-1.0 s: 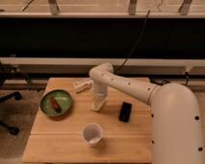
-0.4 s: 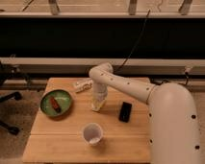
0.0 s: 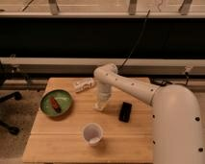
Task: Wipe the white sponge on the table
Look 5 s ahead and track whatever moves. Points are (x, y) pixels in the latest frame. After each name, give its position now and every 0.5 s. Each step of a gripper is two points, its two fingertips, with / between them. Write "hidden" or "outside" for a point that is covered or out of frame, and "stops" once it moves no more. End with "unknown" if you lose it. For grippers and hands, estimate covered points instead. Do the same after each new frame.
white sponge: (101, 106) (106, 102) (102, 99) (95, 100) (92, 104) (94, 109) (101, 107) (100, 103) (98, 99) (93, 103) (95, 108)
robot's right gripper: (101, 110)/(99, 109) (105, 106)/(103, 105) (101, 102)/(100, 101) (94, 102)/(93, 101) (90, 107)/(88, 106) (94, 112)/(93, 111) (104, 110)/(102, 109) (104, 104)/(103, 103) (97, 102)/(96, 102) (93, 105)/(91, 105) (97, 112)/(95, 111)

